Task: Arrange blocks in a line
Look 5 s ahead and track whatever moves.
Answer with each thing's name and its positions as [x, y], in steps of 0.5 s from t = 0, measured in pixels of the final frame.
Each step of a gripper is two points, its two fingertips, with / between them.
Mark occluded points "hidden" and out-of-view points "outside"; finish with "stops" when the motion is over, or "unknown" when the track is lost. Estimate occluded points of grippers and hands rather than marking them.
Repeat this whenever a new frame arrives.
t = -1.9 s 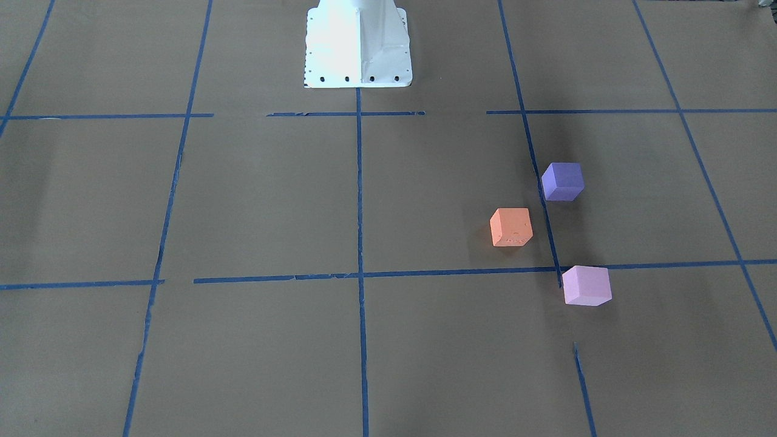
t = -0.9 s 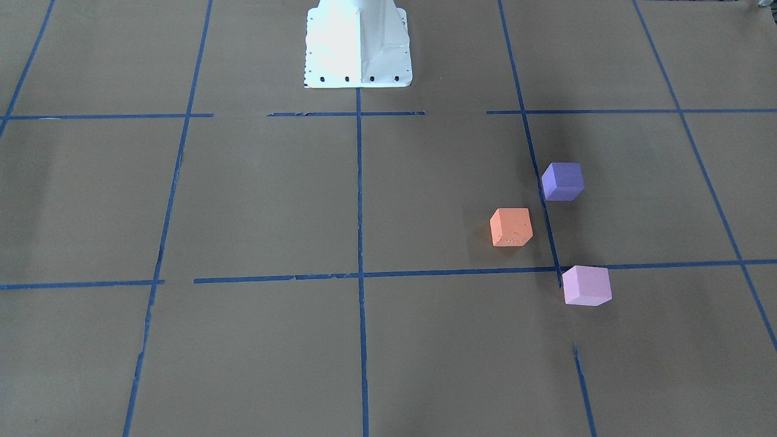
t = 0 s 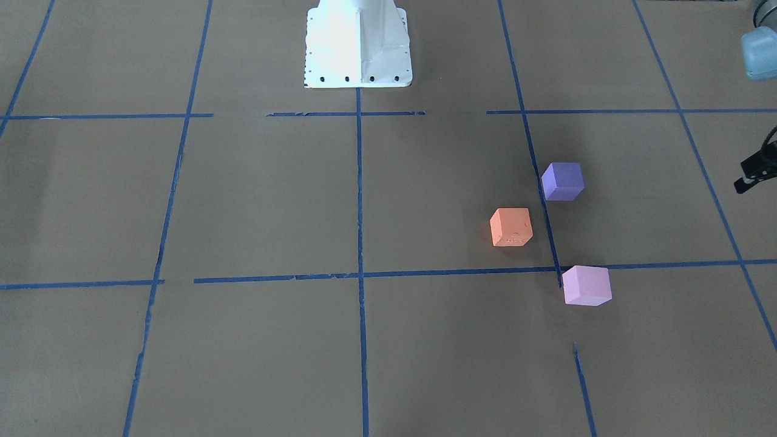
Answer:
orange block: [511, 227] [511, 227] [511, 227] [511, 227] [511, 227] [511, 227] [511, 227] [511, 227] [511, 227] [526, 226] [569, 223]
robot's left gripper: outside/[739, 189] [673, 214]/[625, 208] [576, 213]/[532, 207] [549, 218]/[507, 214] [544, 222]/[502, 220] [537, 223]/[496, 221] [530, 224]/[490, 221] [529, 227]/[489, 224] [528, 228]/[488, 226] [522, 231]/[495, 229] [567, 230]/[539, 229]

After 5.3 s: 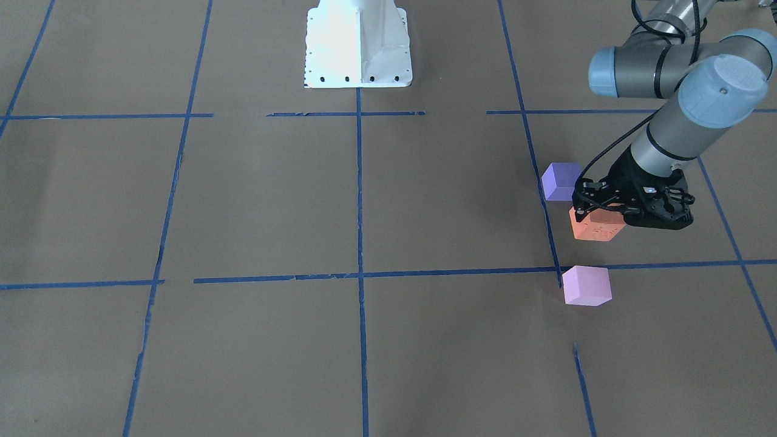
orange block: [597, 221] [594, 225] [591, 229] [587, 233] [581, 232] stops
robot's left gripper: [607, 222]/[578, 219] [622, 221]/[593, 217] [609, 233]/[582, 229] [597, 235]/[572, 232] [592, 235]/[566, 232] [589, 234]/[563, 232] [587, 233]/[562, 231] [585, 234]/[560, 231] [590, 232]/[554, 229] [594, 230]/[555, 225] [614, 222]/[572, 219]

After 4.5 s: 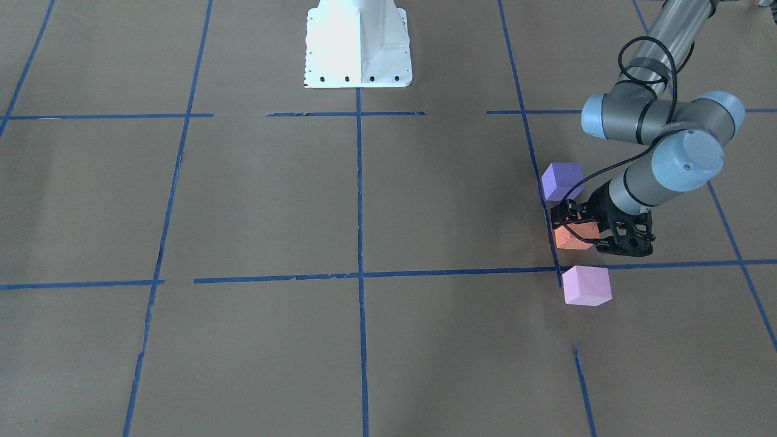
robot's left gripper: [594, 230]/[554, 225] [612, 223]/[570, 219] [679, 216]/[632, 213] outside outside outside outside outside outside outside outside

